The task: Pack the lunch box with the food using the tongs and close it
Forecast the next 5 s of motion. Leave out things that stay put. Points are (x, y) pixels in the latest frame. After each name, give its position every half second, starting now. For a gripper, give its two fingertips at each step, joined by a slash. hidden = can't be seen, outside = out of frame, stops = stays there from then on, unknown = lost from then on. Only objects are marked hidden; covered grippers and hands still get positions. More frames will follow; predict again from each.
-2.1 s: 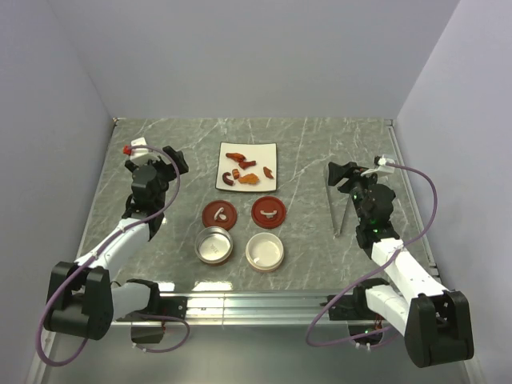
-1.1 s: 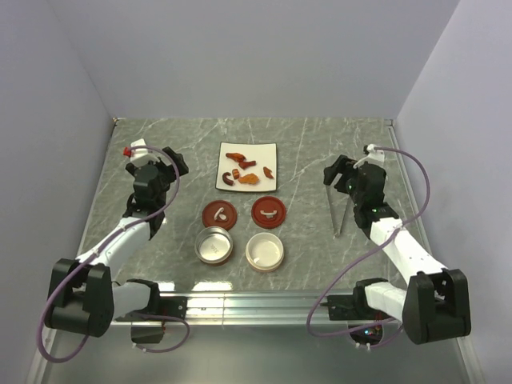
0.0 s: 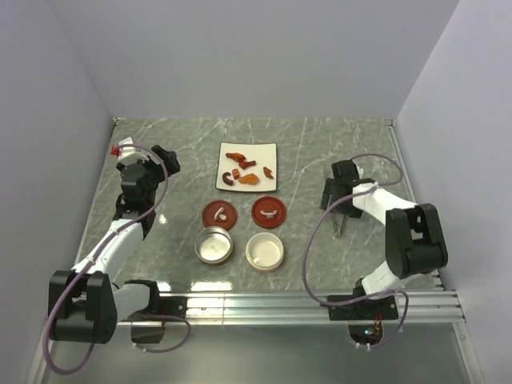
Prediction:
metal tongs: (339, 200) (337, 199) (334, 198) (332, 193) (320, 187) (300, 187) (284, 191) (281, 192) (277, 192) (278, 191) (281, 189)
robot's right gripper: (327, 209)/(349, 215) (324, 202)/(344, 207) (328, 205)/(341, 208) (327, 196)/(340, 199) (315, 191)/(327, 192) (292, 195)/(303, 192) (284, 195)/(295, 191) (282, 195)/(294, 189) (279, 195)/(289, 189) (281, 195)/(287, 192) (285, 190)/(290, 187)

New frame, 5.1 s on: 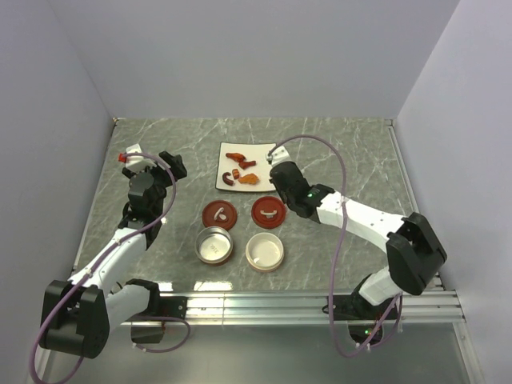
metal tongs: (282, 188) (278, 206) (273, 236) (283, 255) (287, 260) (286, 255) (270, 231) (261, 201) (269, 182) (268, 183) (268, 190)
small orange-brown shrimp piece: hidden (263, 182) (256, 212) (266, 231) (269, 243) (266, 253) stops
robot's left gripper: (154, 165)/(179, 156) (155, 165)/(179, 156) (155, 167)/(180, 157) (156, 168)/(180, 158) (157, 168)/(181, 159) (157, 167)/(181, 158) (159, 167)/(183, 158) (160, 168)/(184, 159) (161, 169)/(185, 160) (163, 170)/(187, 162) (164, 171)/(188, 163)
robot's right gripper: (286, 188)/(291, 186) (280, 210)/(285, 207) (277, 248)/(283, 244) (289, 267)/(295, 264) (289, 272)/(301, 265) (286, 269)/(302, 260) (265, 249)/(283, 238) (254, 211)/(272, 200) (262, 188)/(278, 179) (265, 191)/(278, 182) (265, 201)/(277, 192)

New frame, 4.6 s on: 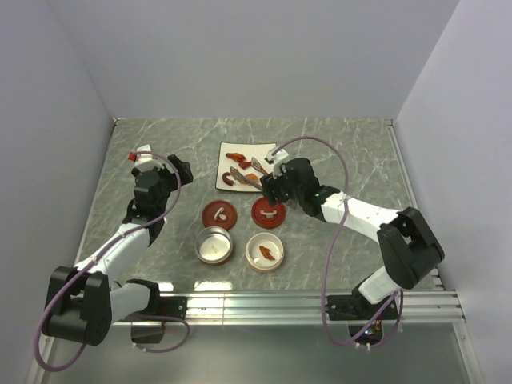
metal tongs: (267, 185) (269, 192) (268, 193) (267, 194) (266, 196) (265, 199) (259, 219) (254, 242) (252, 249) stops
orange fried chicken piece: (249, 179) (249, 179) (247, 180) (244, 181) (241, 182) (238, 181) (227, 199) (220, 224) (219, 232) (221, 238) (217, 249)
robot's right gripper: (264, 193)/(277, 184) (265, 201)/(277, 192) (264, 201)/(276, 192) (266, 203)/(272, 199) (266, 204)/(271, 199) (268, 203)/(274, 198) (260, 227)/(266, 221) (256, 250)/(261, 243) (255, 258)/(260, 251) stops

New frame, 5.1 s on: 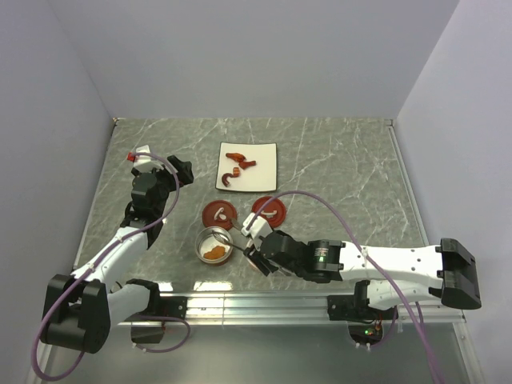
metal tongs: (252, 248) (247, 230) (250, 205) (247, 198) (246, 197) (246, 197) (248, 197) (250, 207) (246, 235) (246, 251) (246, 253)
dark curved octopus tentacle: (226, 179) (226, 179) (226, 179) (226, 179) (226, 179) (226, 179) (227, 178) (225, 187) (212, 215) (211, 234) (211, 244)
robot's right gripper: (253, 258)/(263, 245) (247, 236)/(259, 223) (251, 213)/(261, 205) (247, 206)/(255, 199) (246, 205)/(253, 198) (246, 202)/(250, 199) (249, 201)/(252, 198) (257, 208)/(261, 205) (249, 243)/(252, 238) (250, 259)/(253, 255) (250, 264)/(256, 253)

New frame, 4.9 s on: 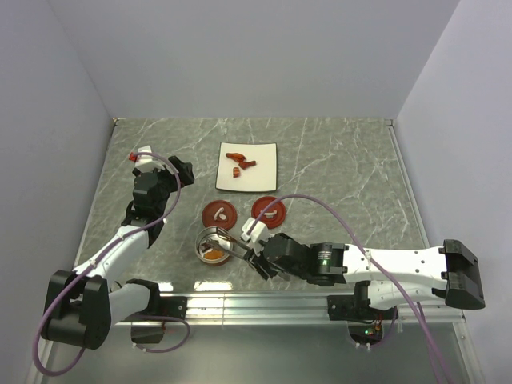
metal tongs: (246, 254) (246, 244) (249, 221) (254, 196) (253, 186) (254, 187) (253, 197) (250, 217) (247, 236) (245, 243) (246, 245)
small striped meat cube: (236, 172) (236, 172) (236, 172) (236, 172) (236, 172) (237, 171) (233, 180) (224, 198) (217, 217) (215, 228) (208, 236)
robot's right gripper: (250, 264)/(256, 253) (251, 256)/(258, 245) (255, 214)/(265, 206) (254, 200)/(263, 193) (249, 195)/(258, 189) (251, 192)/(256, 189) (258, 194)/(263, 191) (253, 224)/(257, 220) (249, 242)/(253, 237) (249, 250)/(253, 245) (248, 255)/(254, 245)

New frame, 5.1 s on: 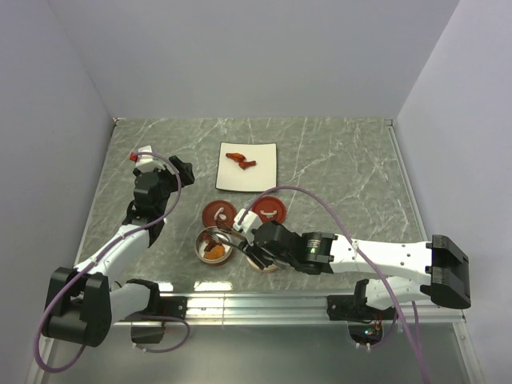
metal tongs: (246, 245) (252, 224) (262, 185) (264, 173) (266, 170) (267, 179) (266, 183) (265, 183) (265, 182) (263, 182) (262, 185)
dark red drumstick: (247, 165) (247, 165) (247, 165) (247, 165) (247, 165) (247, 166) (245, 168) (240, 170) (236, 172) stops
robot's right gripper: (248, 255)/(255, 244) (251, 238)/(259, 228) (261, 193)/(270, 186) (268, 180)/(276, 174) (265, 178)/(273, 172) (267, 190)/(275, 184) (265, 191)/(273, 185) (268, 192)/(272, 189) (266, 189)/(269, 187) (263, 191)/(269, 186) (259, 192)/(266, 186)

